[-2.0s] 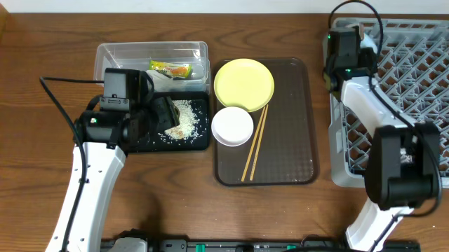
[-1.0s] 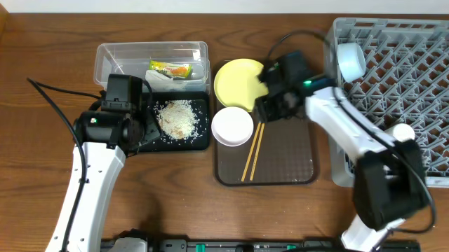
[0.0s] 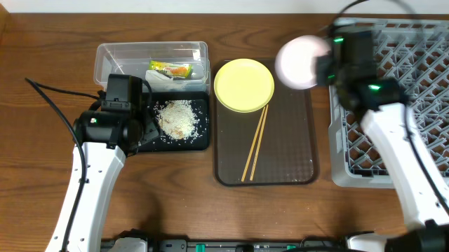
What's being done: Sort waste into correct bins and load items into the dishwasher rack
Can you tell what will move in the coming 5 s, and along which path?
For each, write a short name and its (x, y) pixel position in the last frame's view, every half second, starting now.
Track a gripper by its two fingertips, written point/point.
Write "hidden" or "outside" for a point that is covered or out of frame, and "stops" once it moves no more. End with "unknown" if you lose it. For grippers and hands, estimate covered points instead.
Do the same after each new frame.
pale pink bowl: (302, 62) (386, 40) (429, 29) (422, 34) (406, 45) (395, 58) (394, 64) (391, 64) (387, 63) stops
wooden chopstick: (260, 143) (260, 143) (260, 143) (260, 143) (260, 143) (260, 143) (260, 143) (261, 143) (263, 144) (279, 136) (311, 117)
robot's right gripper: (333, 56)/(333, 56) (443, 35)/(443, 35) outside (435, 42)/(435, 42) (409, 50)/(409, 50) (375, 58)/(399, 56) (289, 92)/(306, 90) (256, 140)/(271, 137) (260, 147)/(274, 145) (272, 146)/(272, 146) (312, 117)/(312, 117)

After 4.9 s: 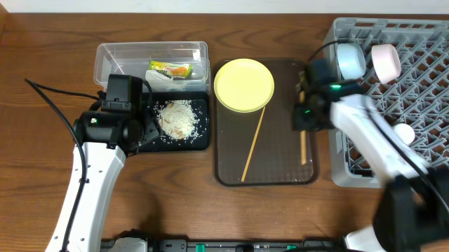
wooden chopstick: (302, 119) (346, 109) (348, 114) (349, 117) (349, 117) (349, 117) (349, 117) (349, 117) (349, 117) hidden hidden
wooden chopstick: (253, 144) (253, 144) (253, 144) (253, 144) (254, 145) (270, 139) (332, 99) (345, 123) (346, 129) hidden hidden
yellow plate: (243, 85) (243, 85) (243, 85) (243, 85) (243, 85) (243, 85) (243, 85) (243, 85) (243, 85) (243, 85) (248, 97)
robot's right gripper: (303, 124)/(303, 124) (354, 114)/(354, 114) (341, 109)/(358, 110) (266, 121)/(282, 116) (250, 151)/(263, 148) (269, 146)/(269, 146) (332, 103)/(332, 103) (349, 117)/(362, 118) (322, 92)/(338, 92) (268, 91)/(282, 91) (272, 101)/(273, 101)

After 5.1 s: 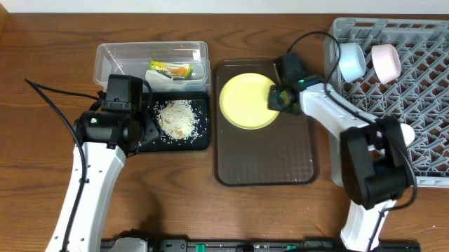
yellow plate: (250, 101) (294, 99) (339, 97) (384, 95) (381, 96) stops
robot's left gripper: (125, 138)/(151, 127) (125, 138)/(151, 127) (125, 138)/(151, 127) (125, 138)/(151, 127) (124, 136)/(155, 122) (139, 142)/(171, 135) (133, 160)/(166, 156) (122, 168)/(161, 165) stops
robot's right gripper: (282, 102)/(282, 102) (351, 75)/(351, 75) (438, 81)/(438, 81) (424, 88)/(424, 88) (377, 75)/(410, 78) (333, 98)/(369, 100) (334, 118)/(371, 120) (338, 155)/(378, 156) (335, 171)/(374, 173) (335, 148)/(375, 146) (327, 140)/(367, 136)

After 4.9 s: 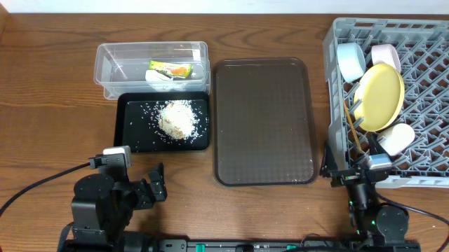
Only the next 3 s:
robot's left gripper: (122, 168)/(162, 165) (122, 168)/(162, 165) (122, 168)/(162, 165) (121, 170)/(161, 166) (122, 155)/(159, 151) (125, 143)/(163, 144) (125, 143)/(163, 144)

